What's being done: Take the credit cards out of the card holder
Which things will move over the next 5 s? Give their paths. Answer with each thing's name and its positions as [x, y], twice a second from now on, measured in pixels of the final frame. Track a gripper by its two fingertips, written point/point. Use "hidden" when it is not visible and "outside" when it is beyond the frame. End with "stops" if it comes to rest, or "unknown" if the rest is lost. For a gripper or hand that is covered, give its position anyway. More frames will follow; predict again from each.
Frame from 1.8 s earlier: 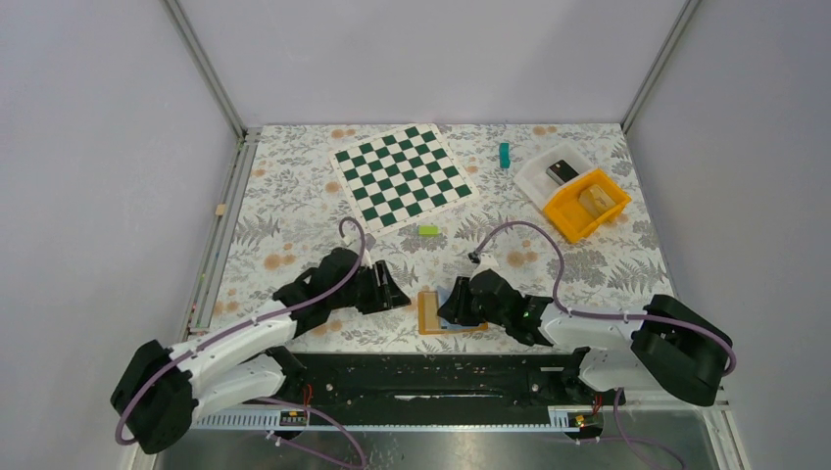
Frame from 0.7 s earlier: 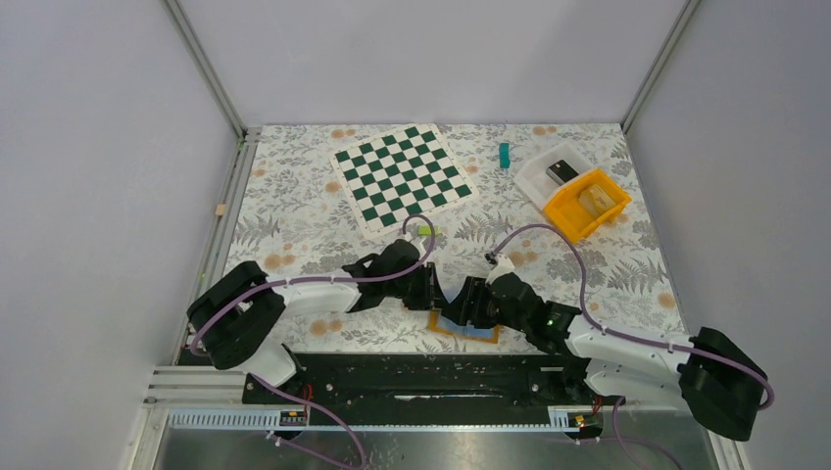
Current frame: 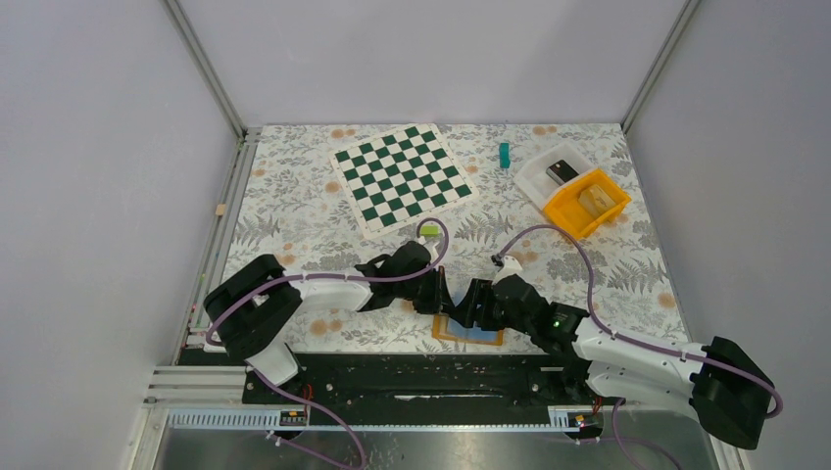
orange card holder with blue sleeves: [469, 319] [452, 316] stops
robot's left gripper: [457, 313]/[458, 313] [440, 306]/[440, 306] [438, 314]/[440, 314] [446, 313]/[457, 313] [448, 307]/[460, 306] [426, 278]/[439, 275] [403, 309]/[417, 306] [404, 314]/[415, 312] [416, 312]/[424, 311] [425, 312]/[426, 312] [419, 319]/[420, 319]
robot's right gripper: [451, 313]/[470, 314] [448, 304]/[465, 304] [453, 306]/[471, 306] [451, 309]/[467, 308] [443, 315]/[450, 315] [434, 320]/[442, 320] stops

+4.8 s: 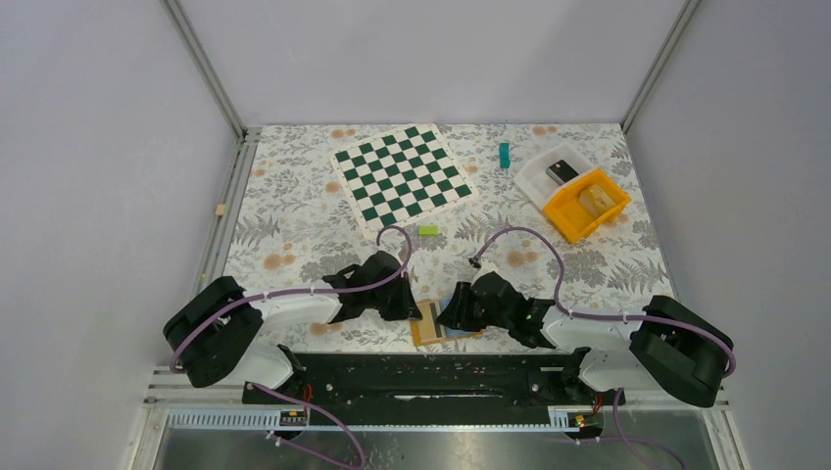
gold credit card: [430, 321] [433, 323] [435, 323] [436, 322] [437, 321] [438, 319] [438, 318] [440, 315] [452, 308] [463, 298] [462, 291]
robot's left gripper: [420, 316]/[421, 316] [419, 320]/[420, 320] [423, 318]/[423, 318] [424, 318]/[424, 318] [424, 318]/[424, 318] [423, 318]/[424, 318] [423, 318]/[424, 318] [423, 318]/[424, 318] [423, 318]/[424, 318] [420, 311]/[430, 310] [436, 281]/[449, 295]
robot's right gripper: [438, 319]/[446, 319] [439, 321]/[448, 321] [440, 317]/[452, 317] [440, 317]/[452, 316] [440, 315]/[450, 315] [441, 310]/[444, 310] [439, 311]/[441, 311] [447, 306]/[447, 306] [458, 302]/[458, 302] [473, 291]/[473, 291] [473, 282]/[473, 282]

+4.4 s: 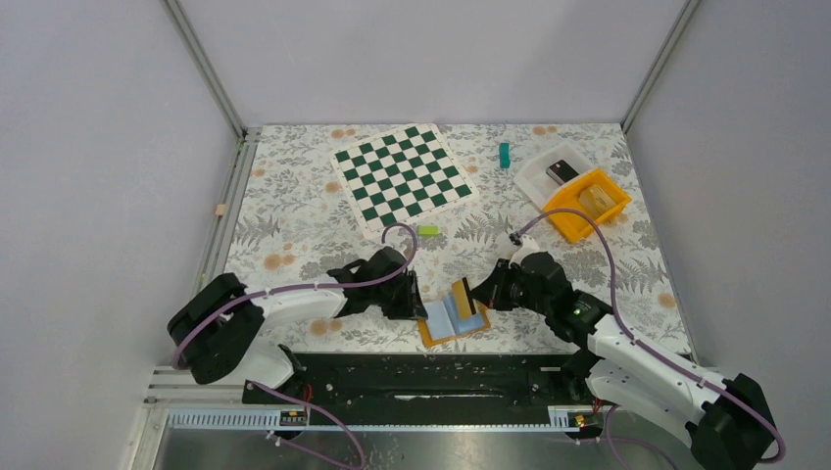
gold credit card: [464, 299] [462, 292] [461, 284] [459, 284] [457, 284] [452, 286] [445, 287] [442, 284] [446, 279] [473, 252] [536, 209]
robot's left gripper: [419, 316]/[426, 315] [435, 285]/[448, 298] [454, 296]/[466, 320] [452, 292]/[463, 311] [451, 289]/[452, 290] [437, 279]/[437, 279] [434, 285]/[434, 286] [427, 280]/[428, 280] [427, 280]/[427, 280] [402, 278]/[435, 283] [366, 269]/[403, 286]
robot's right gripper: [471, 292]/[471, 292] [473, 283]/[473, 283] [472, 281]/[472, 281] [470, 283]/[470, 283] [469, 280]/[473, 285] [477, 282]/[482, 280] [462, 285]/[470, 282] [453, 287]/[458, 286] [455, 286]/[455, 286] [475, 264]/[475, 264] [552, 212]/[552, 212]

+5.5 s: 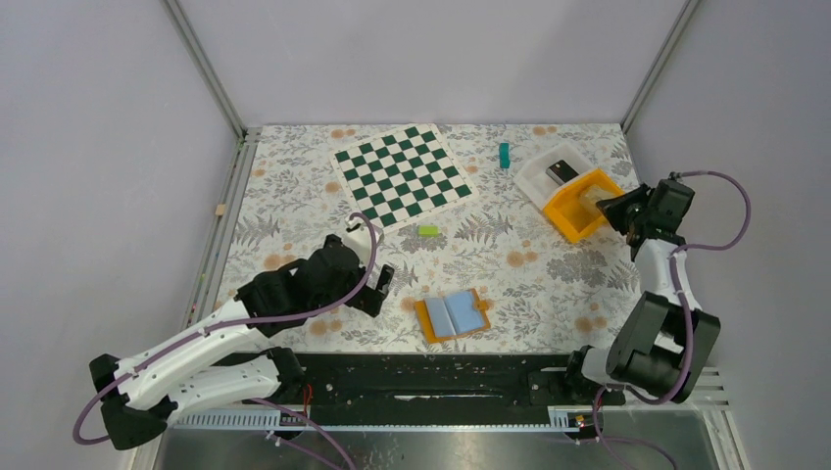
robot's left gripper: [350, 270]/[386, 290] [345, 268]/[382, 288] [343, 267]/[380, 286] [342, 266]/[379, 285] [342, 266]/[379, 285] [342, 266]/[379, 285] [342, 266]/[379, 285] [342, 266]/[379, 285] [334, 261]/[373, 279] [324, 258]/[361, 270] [330, 264]/[363, 274]
robot's right gripper: [599, 203]/[599, 203] [608, 199]/[608, 199] [609, 199]/[609, 199] [609, 196]/[609, 198] [609, 193]/[611, 200] [612, 196]/[615, 205] [616, 193]/[620, 205] [616, 194]/[619, 205] [561, 180]/[570, 186] [499, 254]/[515, 250] [521, 279]/[552, 275]

